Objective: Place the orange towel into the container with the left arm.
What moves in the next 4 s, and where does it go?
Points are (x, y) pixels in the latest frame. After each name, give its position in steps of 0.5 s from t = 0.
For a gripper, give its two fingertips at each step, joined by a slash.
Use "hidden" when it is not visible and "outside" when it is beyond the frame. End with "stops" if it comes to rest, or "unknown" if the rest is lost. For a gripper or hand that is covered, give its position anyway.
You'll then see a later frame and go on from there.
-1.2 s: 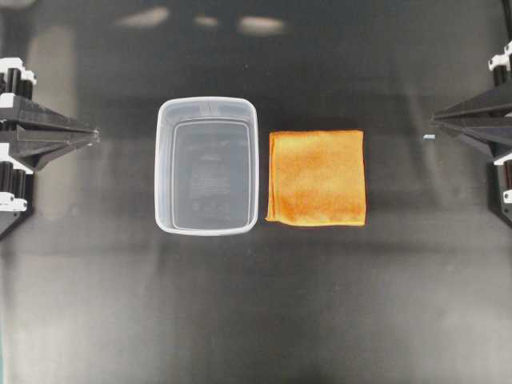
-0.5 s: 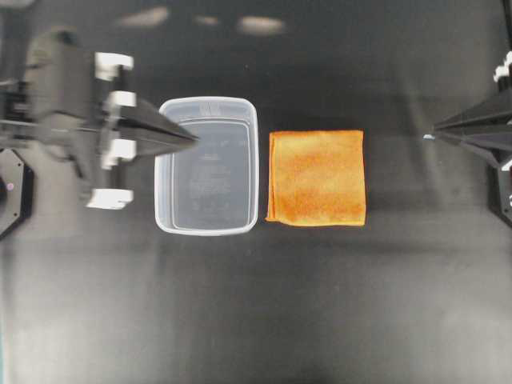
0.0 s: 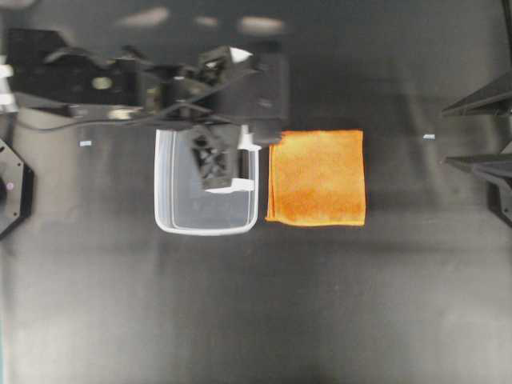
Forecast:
orange towel: (317, 178) (317, 178) (317, 178) (318, 178) (339, 170) (267, 159) (215, 149) (213, 158) (211, 170)
robot's left gripper: (274, 133)/(274, 138) (325, 125)/(321, 180) (314, 151)/(309, 199) (312, 170)/(310, 192) (326, 167)/(325, 175) (247, 143)/(246, 151) (191, 138)/(191, 146) (189, 142)/(188, 151) (201, 118)/(198, 173)
robot's right gripper: (453, 162)/(448, 102) (461, 160)/(455, 101) (459, 158)/(454, 100) (458, 158)/(453, 101) (459, 158)/(454, 101) (464, 158)/(459, 101) (462, 154)/(458, 97) stops

